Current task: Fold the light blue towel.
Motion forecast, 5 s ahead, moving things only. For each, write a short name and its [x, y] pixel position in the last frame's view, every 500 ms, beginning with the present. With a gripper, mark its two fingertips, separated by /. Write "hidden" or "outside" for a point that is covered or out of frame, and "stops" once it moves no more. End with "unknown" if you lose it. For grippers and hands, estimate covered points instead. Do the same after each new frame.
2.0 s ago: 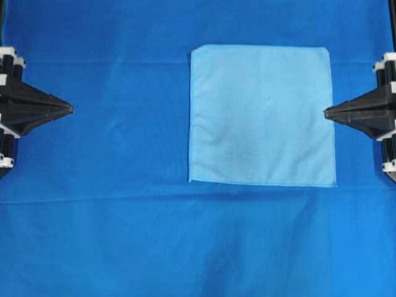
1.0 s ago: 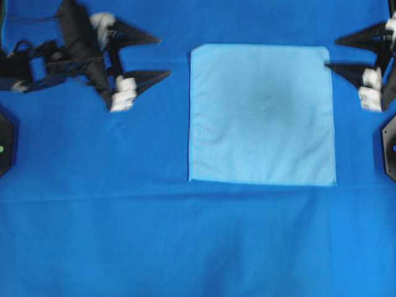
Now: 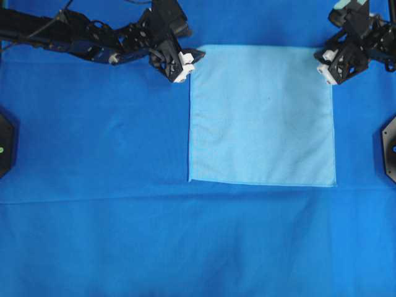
light blue towel: [262, 115] [263, 111] [263, 107] [263, 116] [263, 136] [263, 145] [263, 146] [263, 148] [263, 148] [263, 147] [263, 144]
robot's left gripper: [194, 29]/[208, 54] [202, 46]/[204, 49] [204, 35]/[206, 39] [203, 58]/[205, 63] [203, 122]/[203, 127] [202, 157]/[202, 162] [205, 144]/[202, 173] [204, 128]/[202, 161] [203, 102]/[205, 133] [202, 93]/[205, 122] [204, 108]/[205, 113]
robot's right gripper: [311, 58]/[331, 37] [318, 53]/[325, 45] [325, 42]/[332, 34] [323, 68]/[331, 59] [325, 123]/[331, 114] [326, 159]/[330, 149] [320, 167]/[328, 147] [324, 163]/[334, 131] [325, 131]/[342, 102] [319, 128]/[335, 101] [320, 119]/[325, 110]

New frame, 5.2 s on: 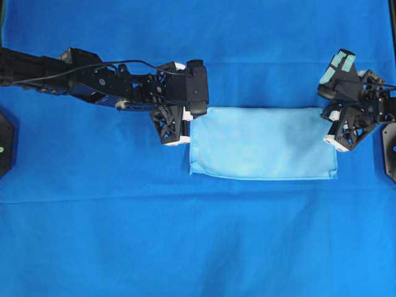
light blue towel: [263, 143] [266, 130] [273, 118] [278, 110] [274, 104] [280, 109] [300, 111] [286, 112] [260, 114] [250, 115] [244, 115]
robot's left gripper: [205, 108]/[205, 112] [206, 100]/[207, 105] [208, 95]/[208, 101] [223, 126]/[222, 131] [260, 163]/[260, 169] [285, 166]/[284, 172] [337, 171]/[337, 178] [294, 174]/[294, 179] [247, 177]/[247, 182] [240, 174]/[237, 210] [208, 164]/[204, 202]
robot's right gripper: [320, 120]/[325, 110] [329, 103]/[335, 93] [342, 98]/[348, 88] [340, 65]/[348, 55] [295, 31]/[303, 22] [271, 23]/[279, 13] [308, 25]/[316, 15] [260, 36]/[266, 26] [228, 42]/[233, 32] [221, 51]/[239, 21] [240, 53]/[258, 21]

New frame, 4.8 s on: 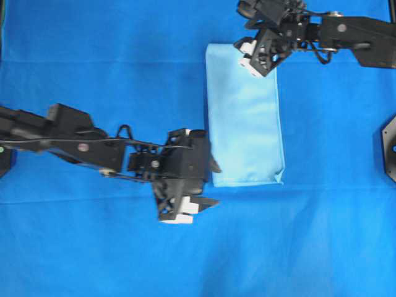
light blue towel: [244, 115] [244, 115] [244, 115] [244, 115] [244, 115] [244, 114] [244, 111] [245, 107] [245, 107] [245, 119] [245, 130]
robot's left gripper: [224, 170]/[220, 206] [186, 144]/[181, 184] [143, 108]/[141, 148] [141, 103]/[141, 143] [183, 57]/[191, 92] [198, 32]/[211, 60] [209, 40]/[217, 55] [212, 46]/[215, 51] [218, 30]/[221, 35] [221, 41]/[223, 47] [215, 119]/[215, 126]
robot's right gripper: [229, 51]/[247, 20] [273, 71]/[290, 34] [308, 104]/[319, 65] [306, 107]/[315, 68] [292, 61]/[310, 28] [262, 51]/[278, 23] [259, 56]/[273, 32] [268, 55]/[273, 46] [277, 34]/[283, 24] [278, 47]/[285, 37] [283, 109]/[289, 99]

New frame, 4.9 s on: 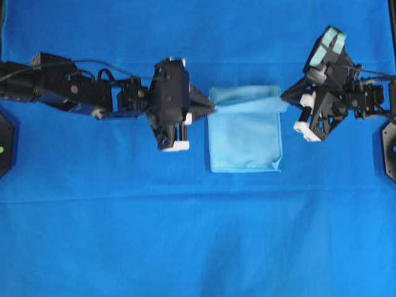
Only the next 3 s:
robot's left gripper: [216, 105]/[216, 112] [215, 147]/[214, 153] [217, 149]/[215, 170] [217, 141]/[213, 173] [183, 120]/[178, 158] [101, 100]/[97, 141] [62, 105]/[58, 144]
robot's right gripper: [284, 100]/[289, 89] [284, 132]/[289, 121] [277, 149]/[283, 132] [273, 160]/[283, 125] [305, 121]/[319, 81] [340, 107]/[354, 65] [341, 116]/[351, 77]

